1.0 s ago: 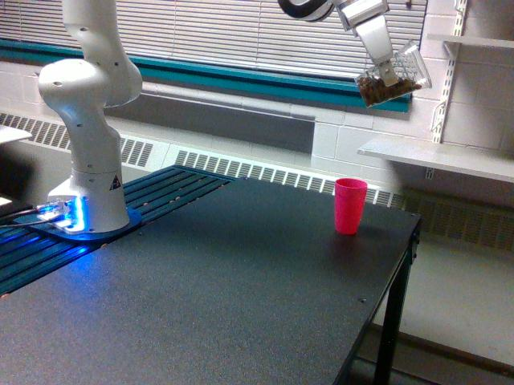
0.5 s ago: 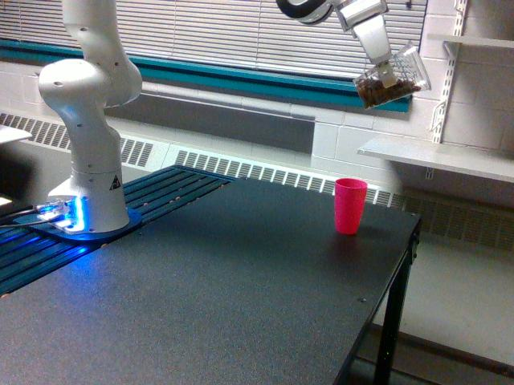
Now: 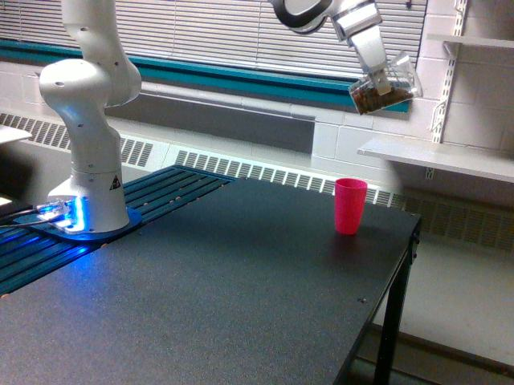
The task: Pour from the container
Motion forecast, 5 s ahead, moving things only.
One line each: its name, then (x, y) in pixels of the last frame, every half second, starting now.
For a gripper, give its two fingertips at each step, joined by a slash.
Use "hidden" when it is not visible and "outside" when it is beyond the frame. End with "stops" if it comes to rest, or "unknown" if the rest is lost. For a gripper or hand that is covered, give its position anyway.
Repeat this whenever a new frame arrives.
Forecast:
clear glass container: (385, 86) (369, 102) (353, 119) (343, 134) (336, 144) (328, 153) (328, 158) stops
gripper: (385, 95)/(384, 95) (366, 111)/(366, 110) (351, 126)/(350, 126) (341, 142)/(340, 142) (333, 150)/(332, 149) (327, 158)/(325, 158) (326, 162)/(324, 162) stops

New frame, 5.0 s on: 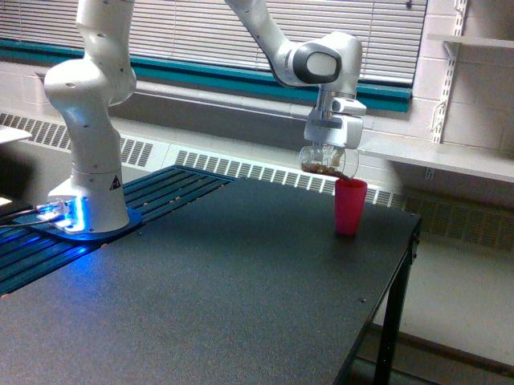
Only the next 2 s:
gripper: (327, 164)/(325, 164) (328, 162)/(327, 162) (331, 161)/(329, 160) (332, 159)/(330, 158) (334, 156)/(332, 156)

